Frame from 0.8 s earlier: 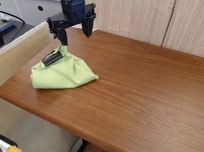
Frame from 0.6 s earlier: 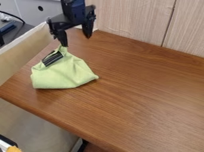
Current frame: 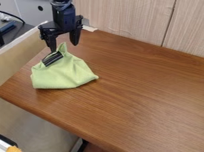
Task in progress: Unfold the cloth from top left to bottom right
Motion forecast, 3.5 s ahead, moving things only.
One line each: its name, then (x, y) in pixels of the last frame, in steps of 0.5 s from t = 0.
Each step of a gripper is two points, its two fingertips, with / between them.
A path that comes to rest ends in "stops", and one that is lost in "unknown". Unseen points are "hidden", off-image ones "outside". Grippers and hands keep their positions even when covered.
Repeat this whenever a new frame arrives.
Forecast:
light green cloth with black strips: (62, 70) (62, 70) (62, 70) (63, 71) (64, 75) (63, 80) (62, 84) (63, 91)
black robot gripper: (54, 52)/(75, 45) (59, 53)/(70, 50) (61, 53)/(68, 50) (66, 50)/(72, 47) (68, 67)/(74, 64) (68, 89)/(75, 87) (66, 107)/(74, 104) (59, 112)/(77, 109)

